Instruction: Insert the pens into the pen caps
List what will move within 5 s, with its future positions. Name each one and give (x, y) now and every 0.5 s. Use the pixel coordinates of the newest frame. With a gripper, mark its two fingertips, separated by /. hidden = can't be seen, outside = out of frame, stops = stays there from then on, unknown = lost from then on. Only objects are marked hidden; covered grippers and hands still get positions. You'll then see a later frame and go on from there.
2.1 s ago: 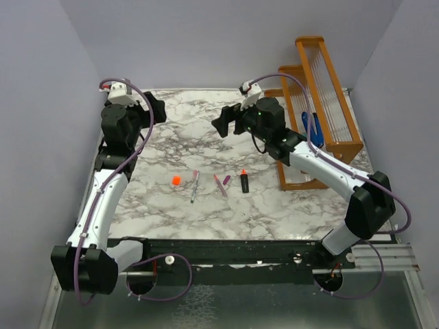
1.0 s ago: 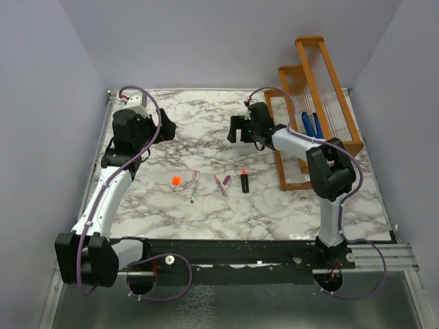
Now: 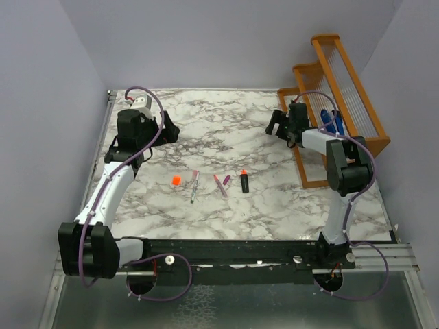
wooden rack: (332, 113) (348, 112) stops
blue stapler: (333, 127) (350, 126) stops
black highlighter with orange tip: (244, 182) (244, 182) (244, 182) (244, 182) (244, 182) (244, 182) (244, 182) (244, 182) (240, 174) (229, 152) (227, 150)
robot's left gripper: (156, 132)/(178, 129) (166, 141)/(187, 139) (173, 155)/(194, 155) (165, 158)/(188, 157) (165, 157)/(188, 156) (165, 157)/(188, 156) (165, 158)/(188, 156) (166, 158)/(188, 156) (183, 161)/(200, 163) (208, 163)/(225, 169) (217, 159)/(233, 164)
robot's right gripper: (268, 131)/(286, 136) (283, 129)/(301, 136) (264, 140)/(282, 145) (250, 160)/(270, 161) (242, 176)/(260, 176) (238, 177)/(253, 176) (234, 176)/(245, 175) (240, 177)/(245, 176) (240, 171)/(243, 170) (224, 145)/(228, 145) (222, 145)/(226, 144)

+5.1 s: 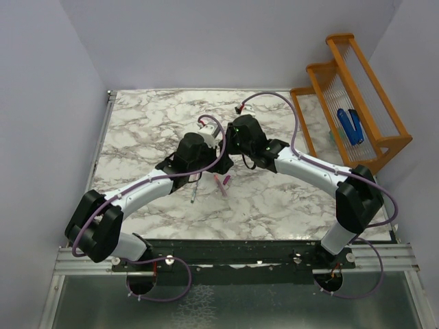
black highlighter with orange tip: (227, 149) (227, 149) (226, 148) (225, 148) (225, 155) (226, 169) stops
pink pen: (220, 186) (220, 186) (220, 186) (220, 186) (220, 186) (216, 188) (208, 193) stops
robot's left gripper: (218, 157)/(233, 162) (222, 156)/(231, 158) (224, 157)/(228, 158) (222, 158)/(226, 159) (222, 158)/(224, 159) (223, 158)/(223, 158) (217, 163)/(227, 166) (215, 168)/(223, 171) (218, 172)/(225, 176) (219, 173)/(224, 175) (223, 172)/(224, 172)
robot's right gripper: (222, 144)/(226, 144) (221, 142)/(225, 142) (221, 142)/(225, 142) (217, 144)/(226, 143) (220, 145)/(220, 145) (219, 146)/(221, 146) (237, 153)/(251, 152) (245, 153)/(259, 153) (248, 155)/(262, 155) (248, 156)/(262, 156) (250, 160)/(264, 160)

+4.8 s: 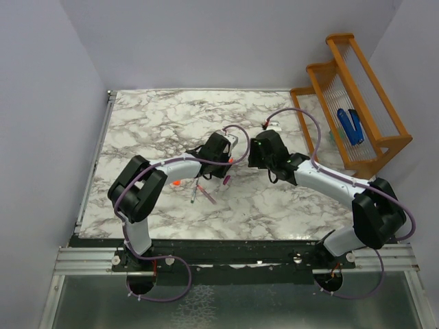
black highlighter with orange tip: (225, 168) (225, 166) (229, 152) (230, 154) (230, 153) (231, 152) (231, 151) (235, 147) (256, 139) (259, 143) (261, 143)
robot's left gripper: (222, 172)/(224, 173) (223, 170)/(225, 170) (227, 159)/(228, 159) (229, 159)/(231, 159) (229, 158)/(231, 158) (230, 158)/(232, 159) (229, 159)/(231, 159) (216, 152)/(230, 158) (167, 155)/(185, 156) (175, 180)/(192, 165) (179, 181)/(188, 160)
robot's right gripper: (250, 157)/(264, 157) (239, 163)/(250, 162) (233, 156)/(239, 156) (233, 152)/(238, 153) (234, 150)/(239, 152) (231, 147)/(235, 148) (229, 148)/(231, 149) (236, 142)/(238, 143) (256, 133)/(259, 133) (258, 137)/(262, 137) (259, 137)/(263, 137)

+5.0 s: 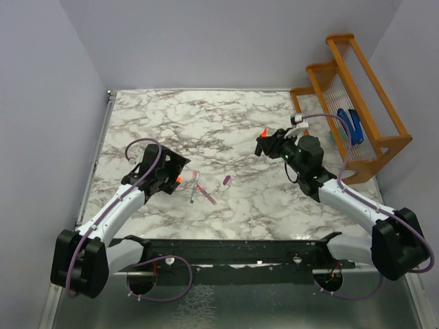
orange cap: (177, 180) (177, 181) (178, 182) (178, 181) (178, 177) (182, 172) stops
robot's left gripper: (179, 181)/(189, 160) (179, 187)/(188, 166) (179, 186)/(186, 164) (175, 184)/(182, 163) (173, 177)/(180, 156) (177, 167)/(184, 147) (160, 163)/(169, 146) (179, 180)/(186, 164) (182, 179)/(185, 165) stops

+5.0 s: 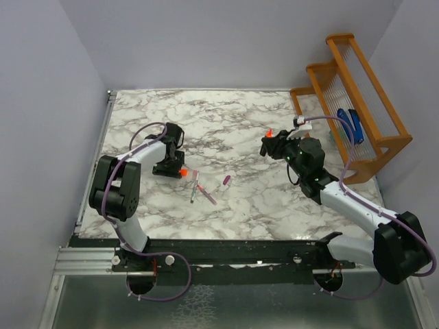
black highlighter with orange tip: (265, 143) (267, 143) (267, 143) (254, 149) (233, 158) (211, 158) (205, 152) (206, 146) stops
orange cap: (183, 172) (186, 168) (186, 163) (185, 139) (191, 116) (198, 119) (202, 117) (202, 120) stops
robot's left gripper: (180, 176)/(182, 164) (184, 170)/(185, 166) (183, 164)/(185, 161) (181, 140)/(183, 137) (186, 114)/(190, 112) (195, 116)/(199, 115) (200, 115)/(203, 115) (200, 119)/(203, 120) (200, 123)/(203, 123) (199, 122)/(202, 122) (198, 120)/(201, 120)
robot's right gripper: (264, 138)/(268, 137) (266, 137)/(269, 137) (266, 137)/(269, 137) (256, 144)/(259, 143) (229, 155)/(231, 153) (206, 155)/(207, 153) (200, 150)/(202, 148) (201, 141)/(203, 139) (202, 137)/(204, 135) (202, 138)/(204, 136) (200, 141)/(202, 139)

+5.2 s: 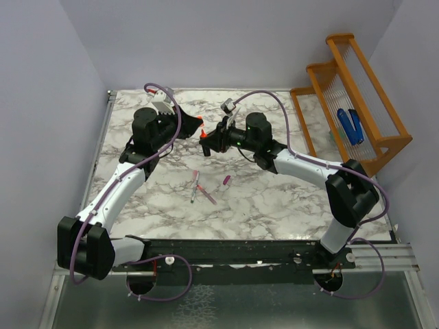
orange cap: (200, 121) (200, 121) (200, 121) (200, 121) (200, 122) (201, 124) (201, 127) (200, 129) stops
robot's left gripper: (198, 119)/(201, 120) (198, 119)/(201, 119) (198, 120)/(201, 120) (198, 119)/(201, 119) (198, 120)/(201, 120) (198, 121)/(201, 121) (200, 124)/(204, 125) (197, 127)/(201, 128) (198, 130)/(201, 131) stops

